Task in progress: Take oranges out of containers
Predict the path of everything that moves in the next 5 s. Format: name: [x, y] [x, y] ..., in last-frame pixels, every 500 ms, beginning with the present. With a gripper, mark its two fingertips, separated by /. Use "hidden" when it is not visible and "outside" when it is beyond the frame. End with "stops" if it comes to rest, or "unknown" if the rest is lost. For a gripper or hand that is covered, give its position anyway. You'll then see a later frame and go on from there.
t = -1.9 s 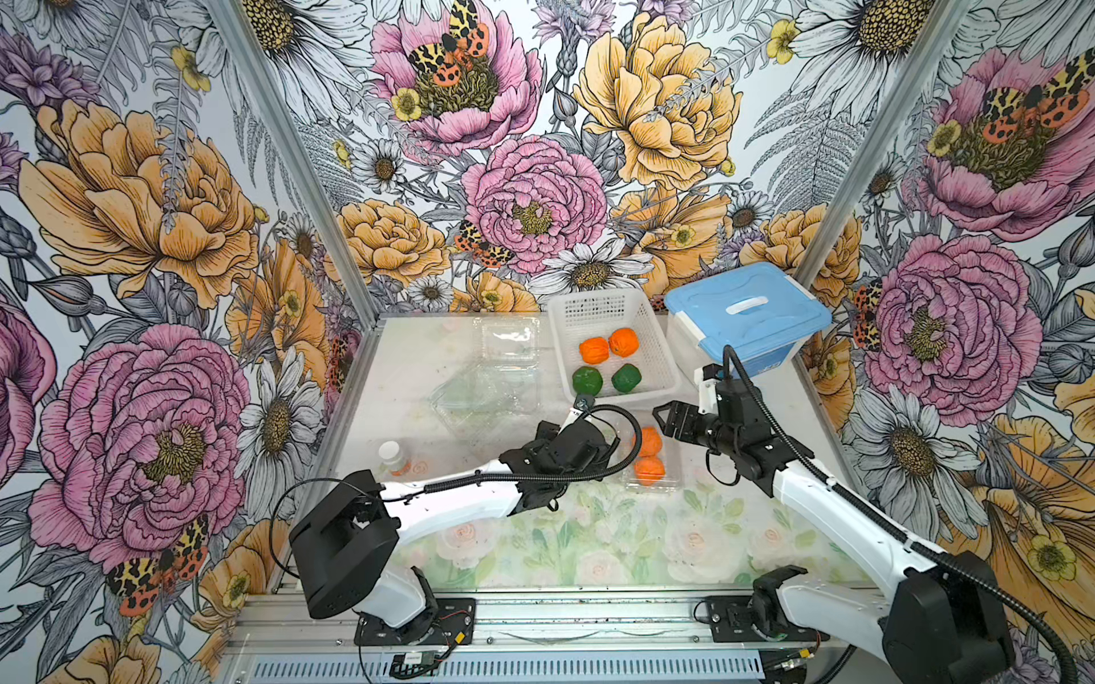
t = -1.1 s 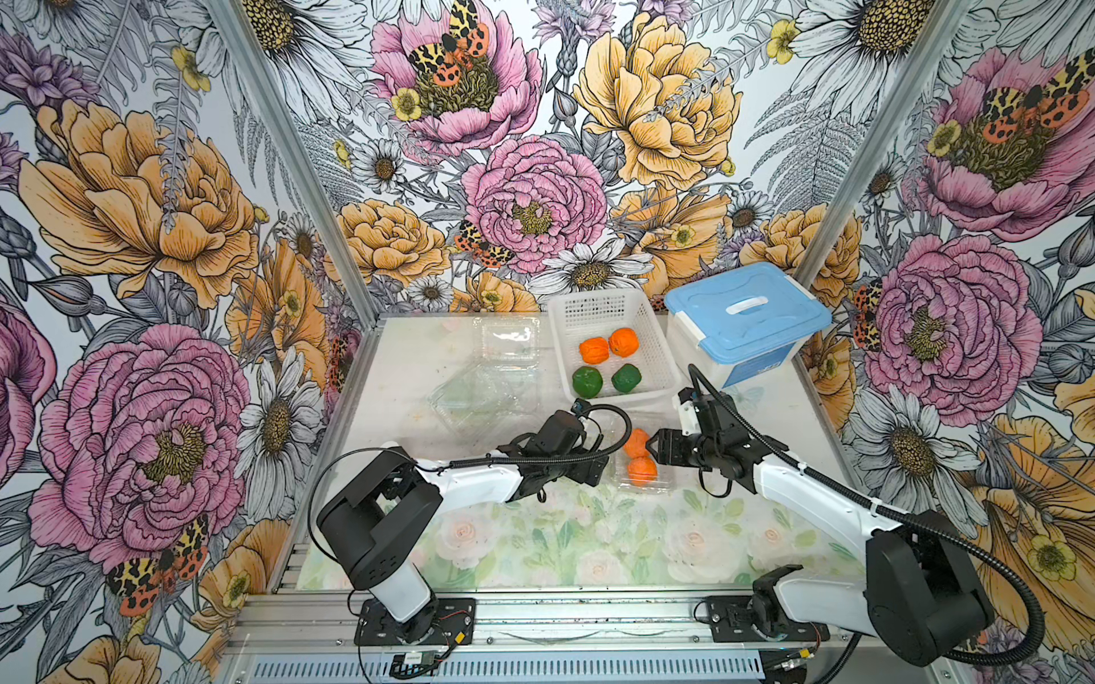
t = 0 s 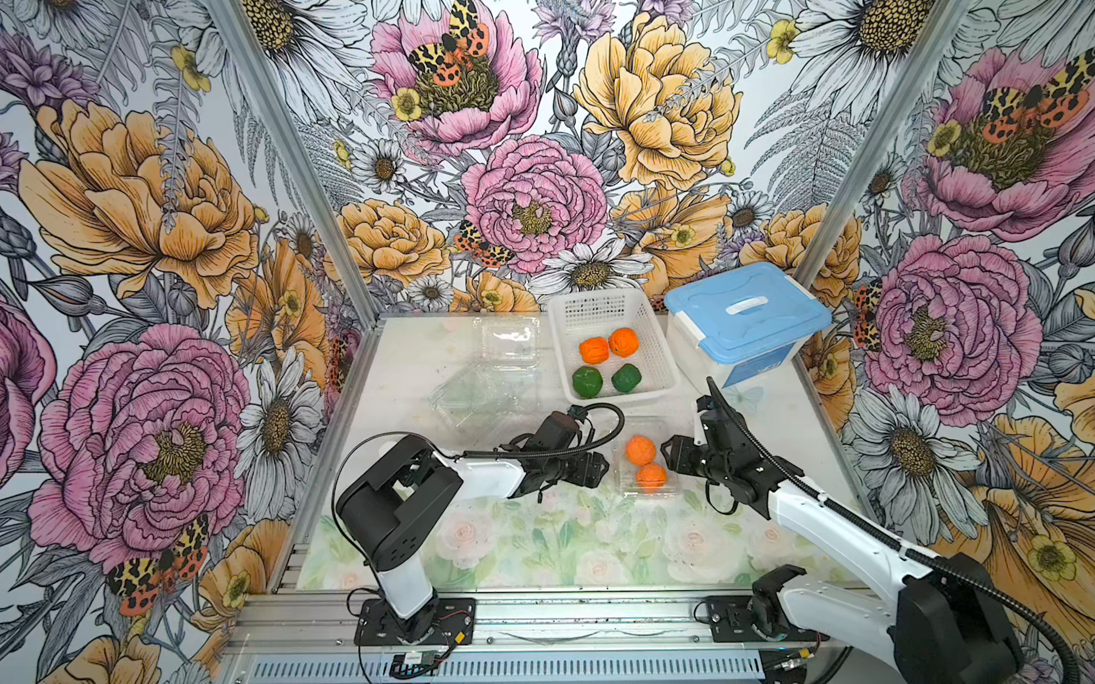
robot's left gripper: [577, 459]/[607, 468] [580, 459]/[608, 465] [587, 459]/[612, 465] [588, 461]/[613, 466] [590, 466]/[615, 469] [590, 469]/[614, 471] [587, 467]/[605, 467] [590, 465]/[606, 466] [594, 470]/[611, 470] stops

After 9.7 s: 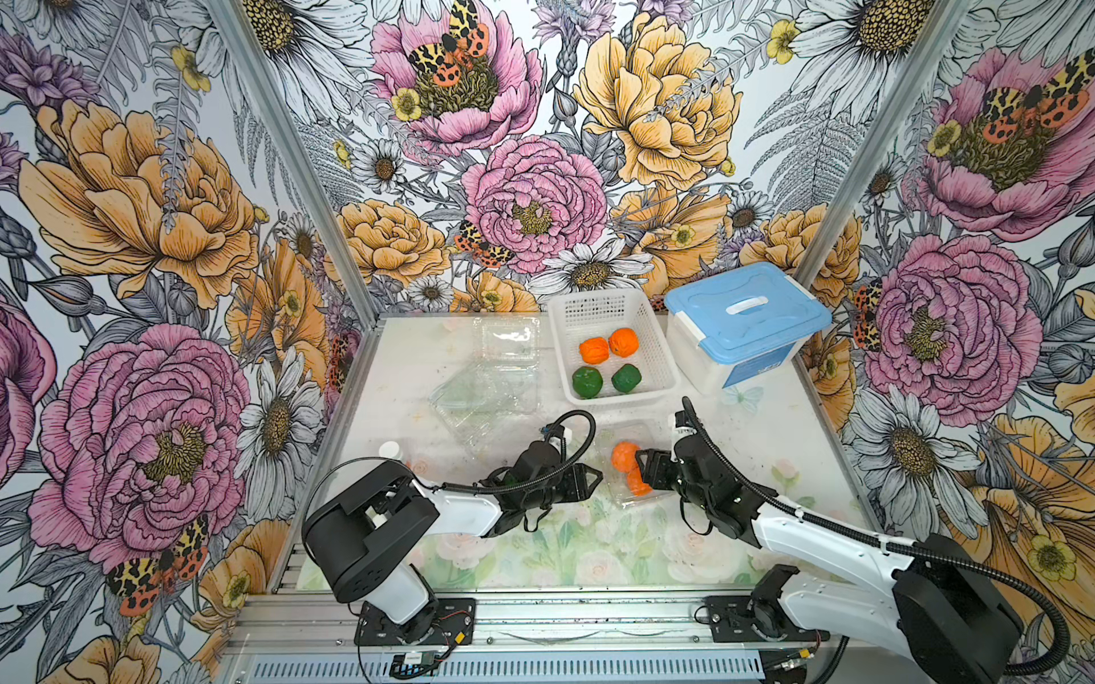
clear plastic clamshell container: [635, 465] [636, 464] [636, 464] [637, 463] [638, 461] [640, 458] [639, 457] [635, 456] [628, 453] [621, 452] [617, 450]
orange: [640, 482] [641, 481] [641, 481] [643, 479] [642, 478] [640, 475] [637, 473] [632, 471] [626, 469] [619, 467] [615, 466]
robot's left gripper: [586, 478]/[602, 477] [590, 478]/[606, 476] [593, 478]/[609, 476] [595, 477]/[611, 474] [597, 474]/[613, 471] [597, 471]/[613, 469] [600, 463]/[607, 462] [600, 456]/[601, 456] [595, 448]/[596, 448] stops
robot's right gripper: [637, 454]/[660, 457] [637, 454]/[659, 457] [638, 454]/[661, 456] [639, 453]/[662, 455] [638, 452]/[661, 454] [638, 452]/[661, 454] [637, 452]/[660, 454] [636, 454]/[660, 455] [627, 447]/[651, 446] [596, 448]/[622, 443] [593, 447]/[620, 442]

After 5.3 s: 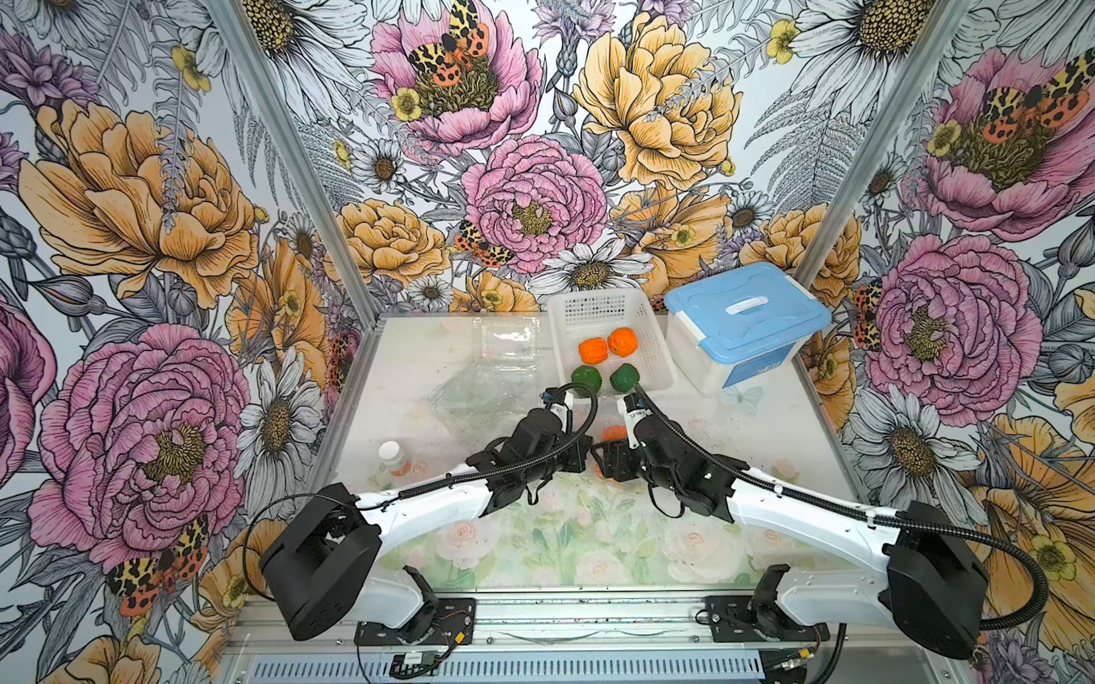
clear plastic clamshell container: [616, 451] [615, 454] [614, 455] [616, 455] [620, 456] [621, 455] [622, 452] [625, 452] [622, 457] [613, 467] [616, 474]
orange: [616, 441] [614, 446] [611, 449] [613, 450] [617, 450] [620, 448] [621, 445] [622, 445] [615, 449] [597, 460] [594, 460]
orange: [614, 467] [613, 470] [611, 473] [613, 474] [619, 475] [620, 474] [618, 473] [617, 471] [609, 475] [592, 487] [589, 489]
robot's left gripper: [592, 442]/[593, 442] [595, 445]/[596, 446] [597, 448]/[598, 448] [594, 448]/[595, 448] [598, 450]/[600, 450] [599, 447]/[600, 448] [591, 444]/[593, 444] [587, 443]/[588, 443] [568, 436]/[582, 436] [545, 424]/[583, 422] [535, 431]/[572, 432]
robot's right gripper: [593, 448]/[619, 444] [598, 441]/[623, 442] [597, 444]/[621, 444] [597, 443]/[615, 443] [607, 441]/[608, 441] [615, 441]/[615, 441] [628, 438]/[629, 438] [641, 434]/[659, 437] [653, 424]/[679, 427] [642, 425]/[672, 427] [658, 416]/[693, 417]

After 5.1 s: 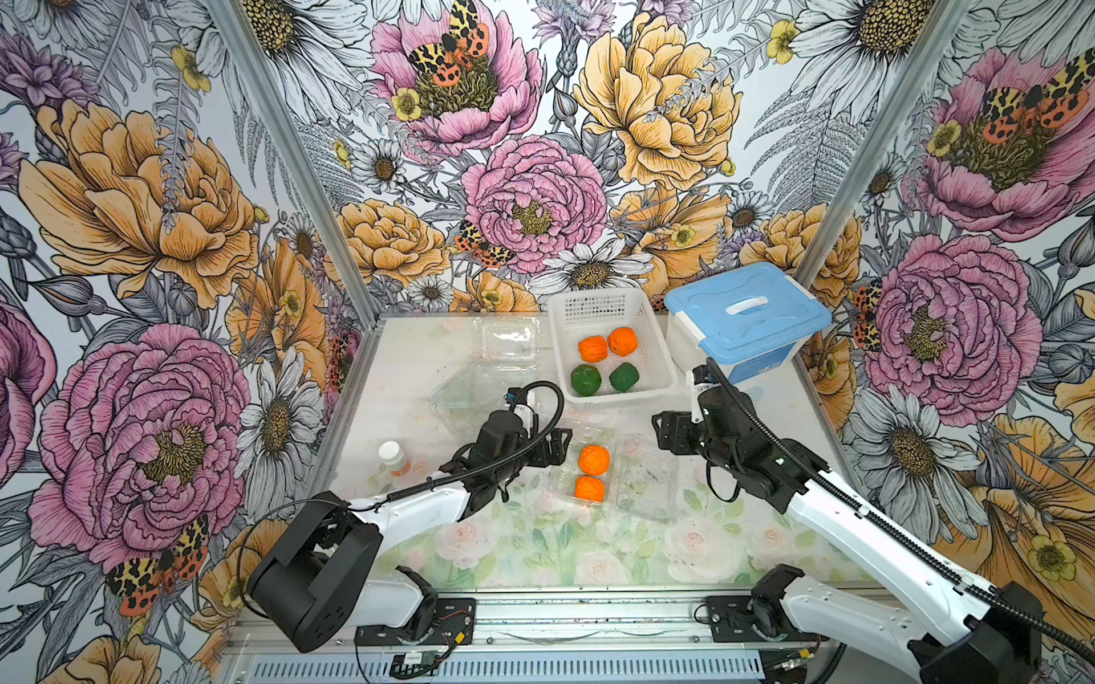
orange: [594, 460] [592, 460] [592, 459] [592, 457] [593, 457] [595, 448] [605, 417] [622, 375] [618, 385] stops
robot's left gripper: [533, 431]/[570, 433] [523, 430]/[559, 435] [512, 426]/[549, 429] stops
robot's right gripper: [653, 419]/[688, 419] [599, 446]/[629, 441] [582, 450]/[615, 444] [577, 452]/[607, 447] [580, 453]/[607, 448] [586, 449]/[607, 445] [604, 400]/[624, 400] [618, 347]/[642, 350] [618, 360]/[645, 362] [593, 445]/[616, 436] [574, 487]/[595, 473]

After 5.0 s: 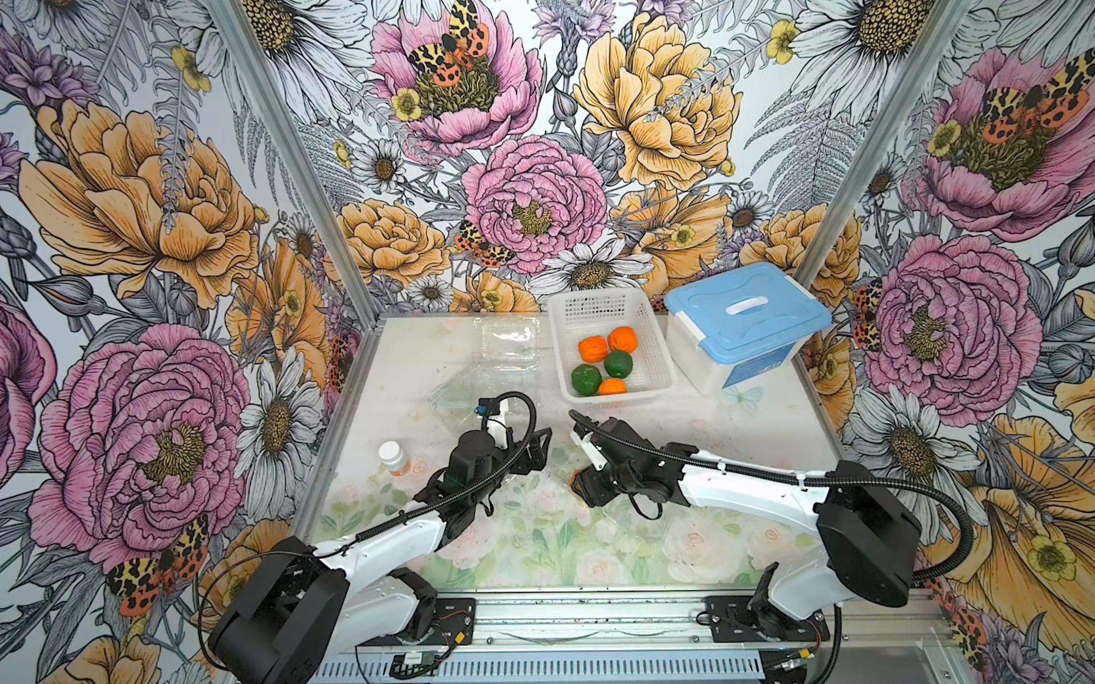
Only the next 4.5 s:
orange: [585, 484] [585, 484] [588, 485] [600, 457] [624, 389] [637, 368] [640, 382] stops
robot's left gripper: [512, 429]/[549, 431] [512, 432]/[549, 433] [512, 433]/[549, 434] [512, 435]/[549, 436] [513, 440]/[550, 440] [515, 437]/[552, 437] [507, 430]/[544, 431] [446, 412]/[487, 405] [396, 417]/[439, 401] [385, 423]/[428, 406]
robot's right gripper: [574, 486]/[595, 472] [570, 481]/[591, 469] [577, 484]/[596, 472] [588, 460]/[604, 454] [622, 375]/[639, 375] [637, 345]/[656, 348] [641, 351]/[673, 353] [691, 369]/[728, 374] [725, 391]/[762, 398] [740, 381]/[778, 390]

